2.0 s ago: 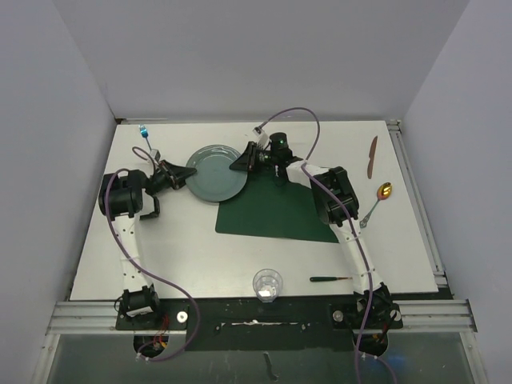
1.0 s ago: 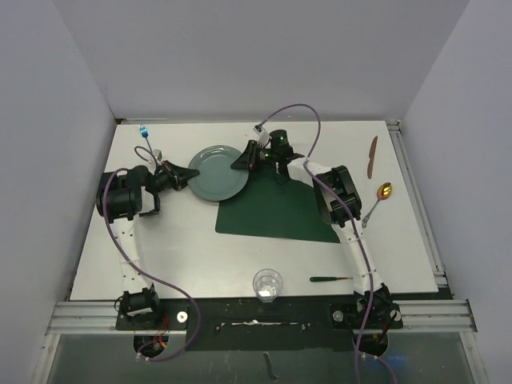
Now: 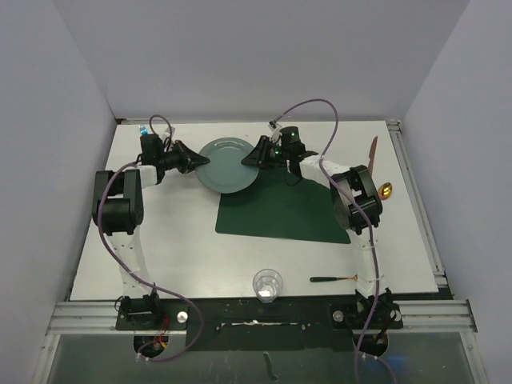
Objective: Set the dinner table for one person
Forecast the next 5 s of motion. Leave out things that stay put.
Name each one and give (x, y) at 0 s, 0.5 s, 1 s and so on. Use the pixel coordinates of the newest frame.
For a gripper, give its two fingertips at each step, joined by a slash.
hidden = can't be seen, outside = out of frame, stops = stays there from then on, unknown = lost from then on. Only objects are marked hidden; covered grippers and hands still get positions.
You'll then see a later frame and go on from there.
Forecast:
grey-green plate: (227, 165) (242, 173) (259, 182) (271, 197) (271, 196) (272, 193) (273, 192) (275, 192) (278, 197) (287, 203) (293, 207)
dark green placemat: (284, 202) (284, 202) (284, 202) (284, 201) (284, 198) (286, 195) (287, 193) (289, 192) (293, 197) (302, 201) (308, 204)
robot's left gripper: (210, 161)/(210, 160) (225, 163)/(225, 163) (245, 174)/(246, 173) (258, 190)/(259, 189) (259, 186)/(259, 186) (259, 185)/(260, 185) (260, 183)/(261, 182) (261, 182)/(262, 181) (264, 185)/(265, 185) (273, 190)/(274, 190) (280, 196)/(281, 195)
robot's right gripper: (242, 164)/(245, 165) (255, 170)/(261, 172) (273, 184)/(283, 187) (282, 203)/(295, 208) (281, 201)/(295, 205) (281, 198)/(296, 202) (278, 194)/(298, 199) (278, 194)/(301, 199) (280, 201)/(305, 206) (292, 210)/(319, 210) (291, 206)/(319, 205)

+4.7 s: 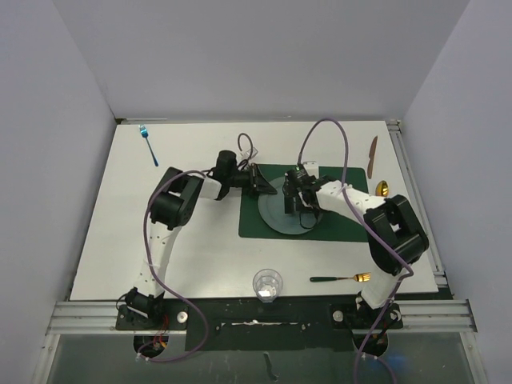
grey-green plate: (290, 206) (296, 208) (294, 208) (292, 207) (292, 207) (295, 206) (293, 200) (277, 196) (268, 201) stops
dark green placemat: (306, 203) (309, 205) (309, 204) (307, 204) (307, 204) (310, 203) (308, 197) (292, 193) (284, 203) stops
robot's left gripper: (277, 192)/(277, 192) (279, 196)/(280, 195) (253, 185)/(258, 183) (235, 196)/(240, 195) (244, 206)/(249, 206) (246, 213)/(250, 213) (245, 211)/(246, 211) (226, 205)/(227, 205) (203, 210)/(205, 210) (205, 186)/(208, 185) (224, 203)/(227, 202)
robot's right gripper: (293, 211)/(320, 210) (291, 202)/(318, 201) (295, 191)/(319, 191) (318, 192)/(320, 193) (339, 206)/(341, 206) (346, 212)/(348, 212) (342, 204)/(344, 204) (327, 202)/(328, 203) (315, 219)/(317, 219) (323, 218)/(324, 218) (324, 216)/(326, 216)

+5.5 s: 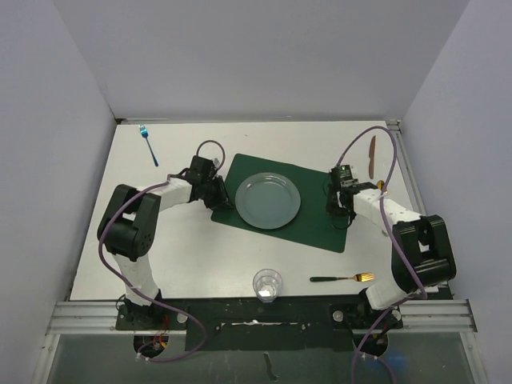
grey-green plate: (268, 201) (265, 199) (261, 196) (259, 196) (260, 196) (260, 196) (260, 196) (260, 196) (258, 196) (253, 195) (252, 195)
dark green placemat: (284, 203) (281, 199) (276, 193) (275, 193) (275, 193) (275, 194) (275, 194) (275, 194) (273, 193) (268, 191) (267, 191)
robot's left gripper: (230, 207)/(233, 206) (227, 208)/(230, 207) (223, 213)/(225, 212) (218, 217)/(220, 216) (216, 193)/(224, 190) (224, 179)/(225, 177) (218, 183)/(218, 182) (218, 194)/(217, 191) (219, 192)/(219, 189) (219, 190)/(219, 188) (220, 188)/(220, 185)
robot's right gripper: (331, 214)/(333, 214) (328, 210)/(330, 210) (322, 197)/(323, 198) (321, 197)/(323, 197) (316, 198)/(330, 201) (321, 201)/(327, 204) (311, 190)/(311, 191) (306, 196)/(306, 200) (304, 188)/(304, 192) (290, 185)/(291, 188) (287, 185)/(288, 188)

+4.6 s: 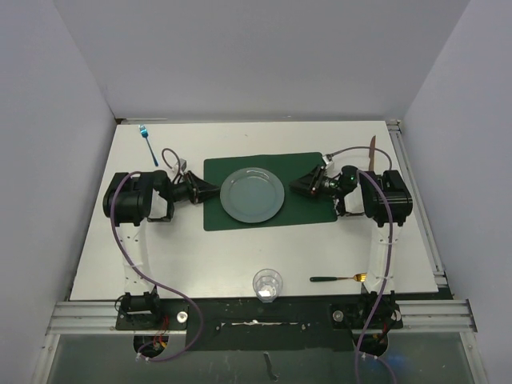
grey-green plate: (252, 195) (252, 195) (252, 195) (252, 195) (254, 193) (257, 190) (262, 190) (266, 190) stops
robot's left gripper: (219, 190)/(219, 188) (220, 187)/(221, 185) (224, 187)/(225, 184) (226, 185)/(226, 184) (227, 185)/(227, 184) (232, 181)/(232, 180) (237, 181)/(237, 180) (241, 180)/(242, 180) stops
robot's right gripper: (289, 185)/(290, 188) (285, 186)/(287, 189) (277, 191)/(278, 192) (278, 191)/(279, 192) (278, 191)/(279, 192) (282, 185)/(283, 186) (286, 188)/(288, 190) (291, 187)/(292, 188) stops

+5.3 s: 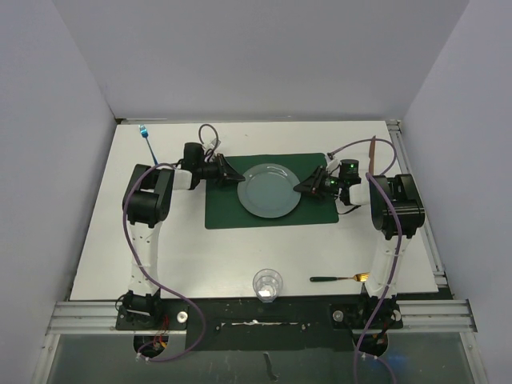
grey-green plate: (270, 190) (270, 192) (268, 195) (265, 196) (260, 195) (248, 191) stops
dark green placemat: (269, 191) (268, 193) (266, 195) (264, 196) (259, 195) (245, 191) stops
robot's left gripper: (245, 180)/(246, 179) (246, 184)/(248, 182) (242, 188)/(244, 186) (238, 188)/(244, 184) (234, 188)/(244, 181) (219, 184)/(233, 178) (221, 183)/(237, 181) (207, 183)/(226, 182) (188, 192)/(208, 186) (202, 203)/(203, 203) (204, 201)/(205, 201)

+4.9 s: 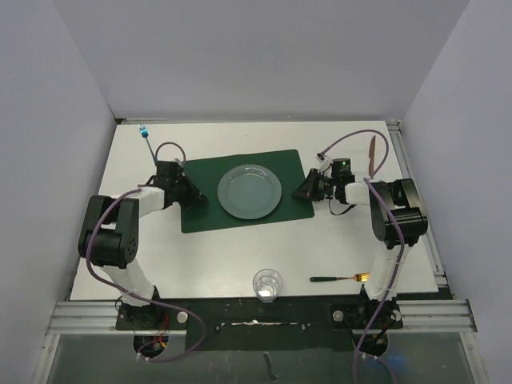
grey-green plate: (250, 192) (253, 192) (254, 193) (254, 194) (254, 195) (255, 196) (257, 196) (258, 195) stops
dark green placemat: (244, 191) (247, 191) (249, 191) (250, 192) (250, 194) (250, 194) (252, 194) (254, 193) stops
robot's left gripper: (207, 200)/(207, 199) (207, 198)/(208, 198) (209, 199)/(210, 199) (225, 211)/(225, 211) (226, 215)/(226, 215) (214, 194)/(214, 193) (201, 186)/(202, 185) (201, 193)/(201, 193) (209, 189)/(209, 189) (224, 206)/(225, 206) (212, 181)/(213, 180)
robot's right gripper: (293, 195)/(294, 195) (291, 191)/(292, 191) (293, 198)/(294, 199) (293, 199)/(295, 199) (294, 198)/(296, 199) (300, 199)/(301, 200) (302, 184)/(303, 184) (299, 189)/(301, 189) (301, 189)/(303, 190) (309, 192)/(310, 192) (309, 201)/(311, 201)

